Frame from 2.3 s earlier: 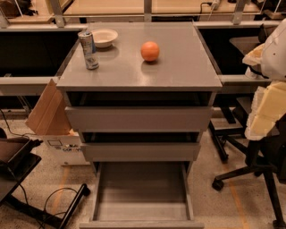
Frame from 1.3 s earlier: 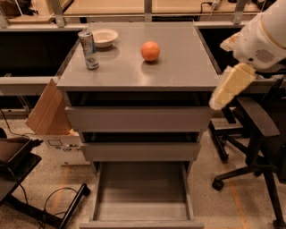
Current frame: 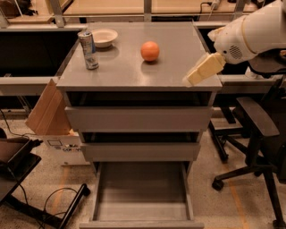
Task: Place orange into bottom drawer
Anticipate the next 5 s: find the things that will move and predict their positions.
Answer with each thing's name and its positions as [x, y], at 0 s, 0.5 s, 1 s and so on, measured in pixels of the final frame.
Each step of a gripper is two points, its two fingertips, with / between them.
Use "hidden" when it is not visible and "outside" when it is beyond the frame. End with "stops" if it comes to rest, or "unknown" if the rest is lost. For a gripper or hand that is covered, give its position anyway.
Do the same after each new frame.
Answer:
orange: [150, 51] [150, 51] [150, 51] [150, 51] [150, 51] [150, 51] [150, 51] [149, 52] [146, 52] [143, 53] [143, 53]
robot gripper: [188, 85]/[185, 80] [166, 80]/[163, 76] [148, 77]/[146, 73] [137, 74]/[135, 70] [133, 70]/[132, 65] [134, 65]/[133, 60] [135, 64]/[135, 58] [136, 65]/[136, 56] [137, 64]/[138, 54] stops

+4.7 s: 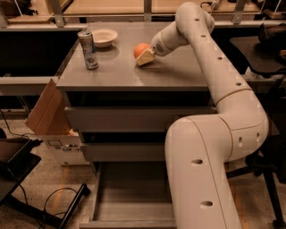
orange: [143, 53] [142, 52] [140, 44] [138, 31] [133, 22] [128, 16] [130, 55] [152, 102] [152, 114] [152, 129] [153, 150]
robot gripper: [138, 63]/[138, 52] [137, 63]/[137, 52] [135, 56]/[135, 44] [132, 44]/[132, 33] [125, 39]/[126, 27] [116, 35]/[118, 23] [115, 73]/[119, 58] [137, 116]/[140, 103] [138, 127]/[141, 115] [139, 141]/[142, 130] [141, 161]/[143, 151]

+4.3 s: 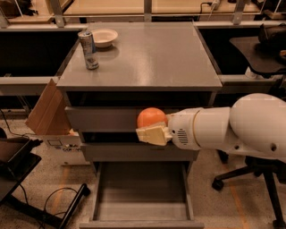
orange: [152, 122] [153, 143] [153, 163] [152, 177] [150, 176] [148, 178] [146, 181] [145, 184] [147, 191] stops
robot gripper: [138, 135]/[141, 123] [140, 154]/[143, 144] [142, 174]/[144, 164] [143, 186]/[144, 178] [140, 185]/[142, 177] [139, 185]/[141, 179] [139, 186]/[140, 180] [138, 188]/[139, 183] [139, 192]/[141, 188] stops

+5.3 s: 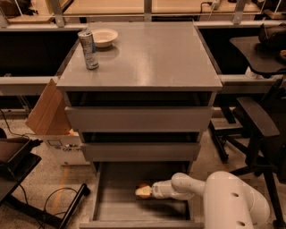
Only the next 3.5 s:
orange: [144, 191] [117, 199] [107, 206] [104, 211] [105, 210] [105, 208] stops
robot gripper: [136, 193]/[137, 188] [133, 193]/[134, 189] [135, 195]/[136, 192] [140, 199]/[140, 196] [149, 206]/[148, 203] [161, 213]/[159, 209] [165, 213]/[163, 209] [164, 205]/[162, 201]

